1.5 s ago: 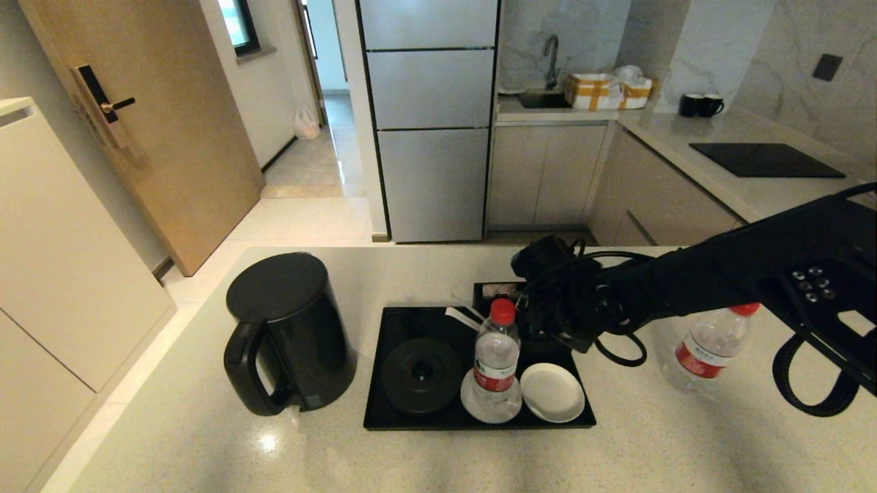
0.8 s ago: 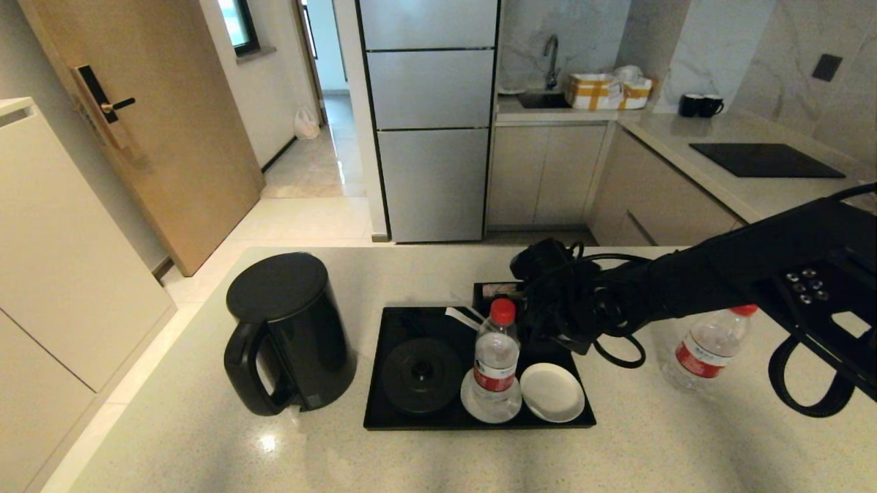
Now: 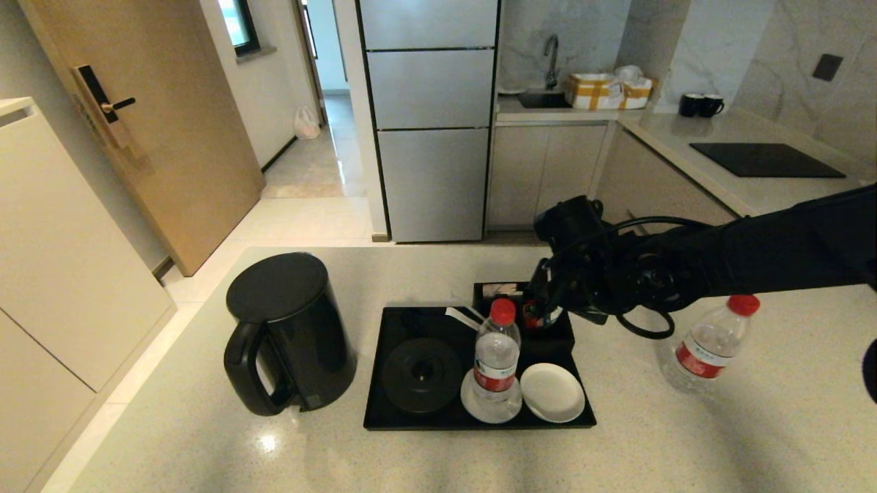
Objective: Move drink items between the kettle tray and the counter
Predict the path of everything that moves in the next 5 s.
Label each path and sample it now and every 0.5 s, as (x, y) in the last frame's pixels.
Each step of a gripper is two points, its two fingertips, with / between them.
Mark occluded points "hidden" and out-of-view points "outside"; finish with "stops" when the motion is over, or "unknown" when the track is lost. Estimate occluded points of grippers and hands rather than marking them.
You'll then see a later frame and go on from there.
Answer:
dark green tea packet: (541, 293) (610, 286) (678, 278) hidden hidden hidden hidden hidden (859, 412) (850, 357) (829, 372)
robot's right gripper: (553, 285)/(554, 286) (581, 256)/(583, 257) (666, 241)/(668, 242) (786, 249)/(789, 250) outside outside outside outside outside (864, 346)/(867, 347) (840, 368)/(842, 369)

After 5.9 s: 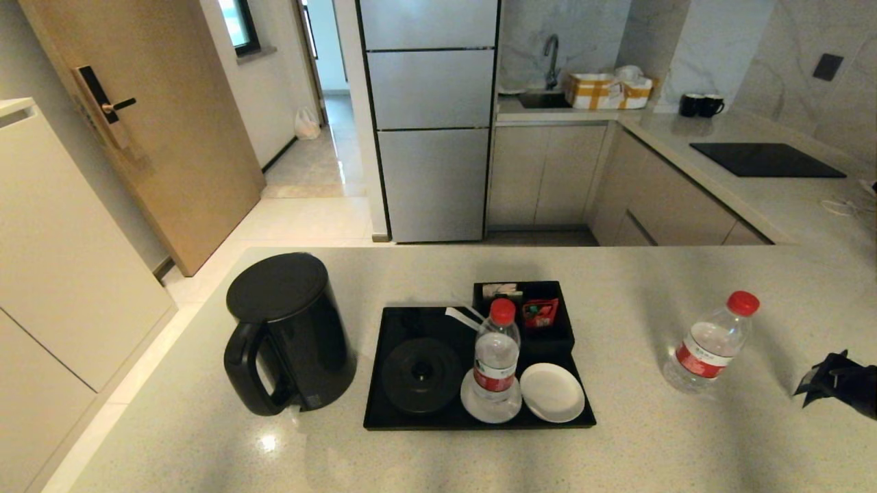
dark green tea packet: (822, 379) (820, 386) (818, 393) (817, 400) stops
robot's right gripper: (831, 371)/(833, 372) (826, 370)/(828, 371) (800, 352)/(841, 371) (787, 338)/(852, 367) (784, 322)/(861, 354) (789, 312)/(876, 345) (822, 343)/outside outside outside outside outside

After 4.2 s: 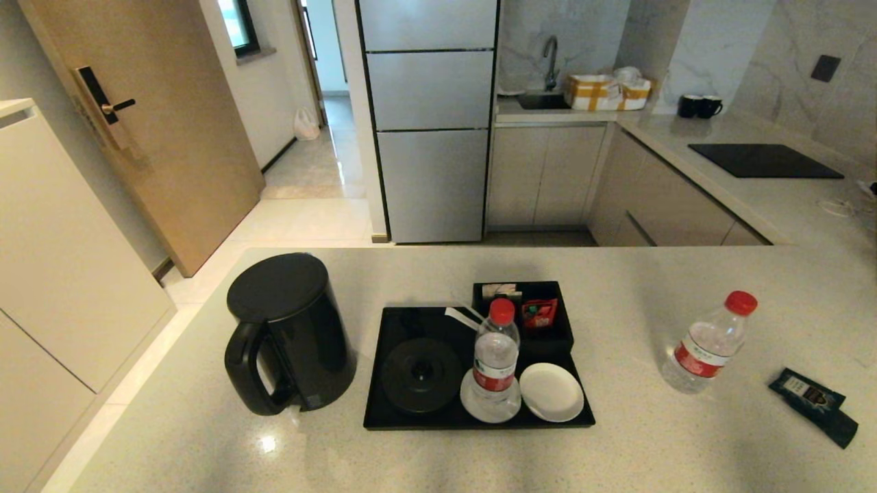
robot's right gripper: outside outside outside outside outside outside outside outside outside (869, 393)/(871, 394) outside

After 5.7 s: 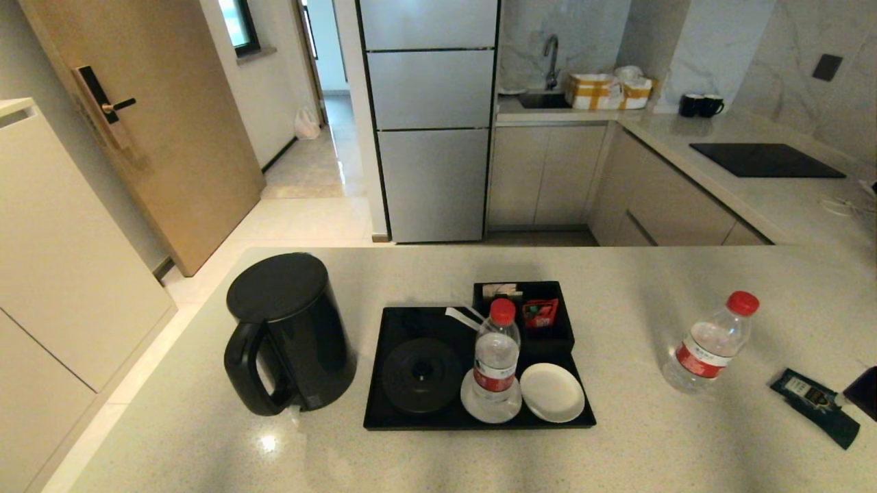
robot's right gripper: (844, 396)/outside (845, 403)/outside (851, 417)/outside (845, 405)/outside (820, 390)/outside (802, 384)/(875, 435) (805, 381)/outside (806, 381)/outside (803, 389)/(874, 443) (801, 385)/(872, 438) (823, 399)/(848, 418)

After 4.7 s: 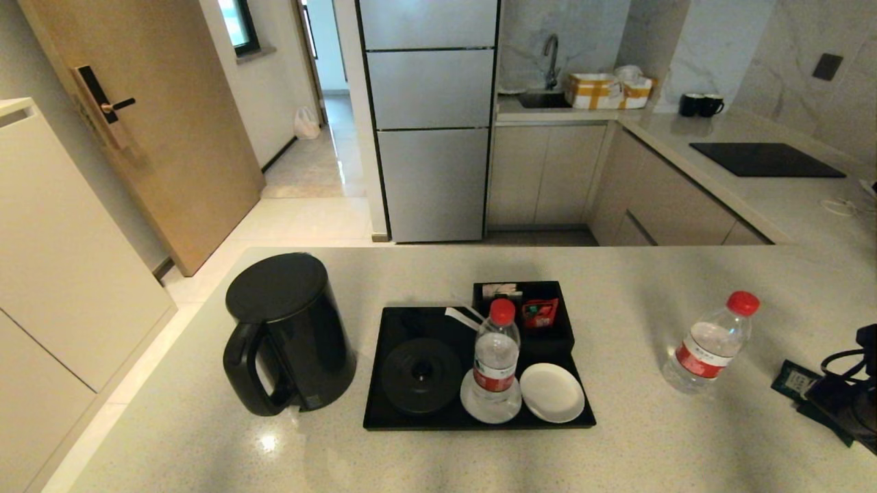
dark green tea packet: (811, 397) (816, 397) (822, 391) (832, 355) (837, 312) (824, 264) (778, 245) (678, 268) (594, 290) (560, 306) (548, 316)
robot's right gripper: (808, 390)/(863, 431) (835, 405)/(837, 408) (840, 391)/(843, 393) (857, 355)/(860, 357) (864, 300)/(868, 302) (863, 244)/(867, 246) (801, 242)/(805, 243) (683, 273)/(687, 274) (602, 287)/(605, 288) (565, 307)/(568, 307) (554, 318)/(556, 318)

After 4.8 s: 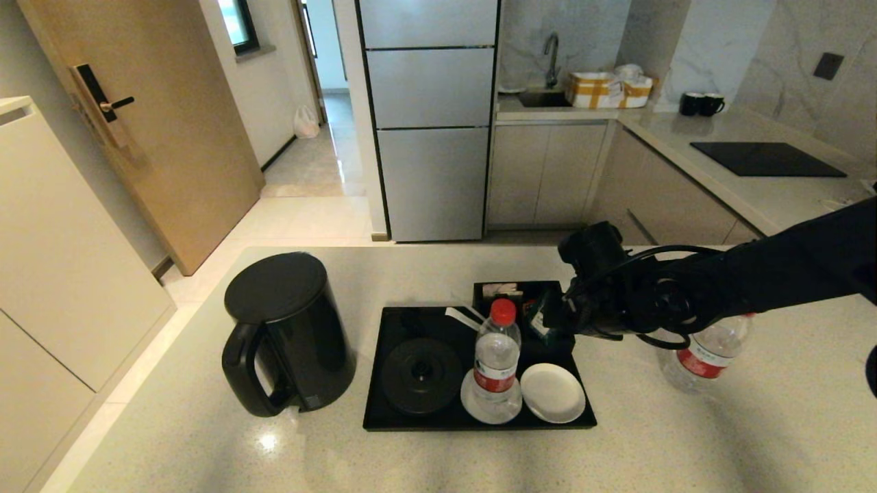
robot's right gripper: (557, 314)/(560, 314) (549, 320)/(552, 321) (547, 320)/(550, 320) (545, 312)/(547, 312) (545, 308)/(547, 308) (546, 312)/(548, 312) (546, 312)/(552, 313) (531, 305)/(567, 312) (539, 283)/(591, 293) (580, 256)/(648, 272) (616, 266)/(694, 288)

